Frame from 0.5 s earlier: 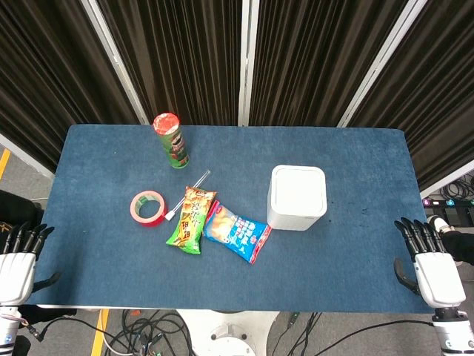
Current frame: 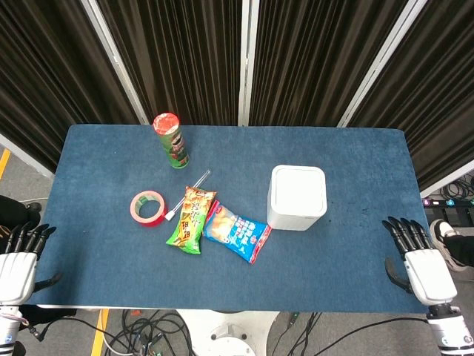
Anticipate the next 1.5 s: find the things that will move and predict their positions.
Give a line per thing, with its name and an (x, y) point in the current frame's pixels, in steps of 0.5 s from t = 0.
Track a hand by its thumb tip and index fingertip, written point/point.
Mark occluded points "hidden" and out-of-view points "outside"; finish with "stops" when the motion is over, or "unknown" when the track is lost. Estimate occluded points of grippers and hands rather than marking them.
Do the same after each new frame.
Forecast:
right hand: (387, 260)/(384, 222) (332, 235)/(316, 200) (310, 230)/(293, 201) (329, 226)/(319, 190)

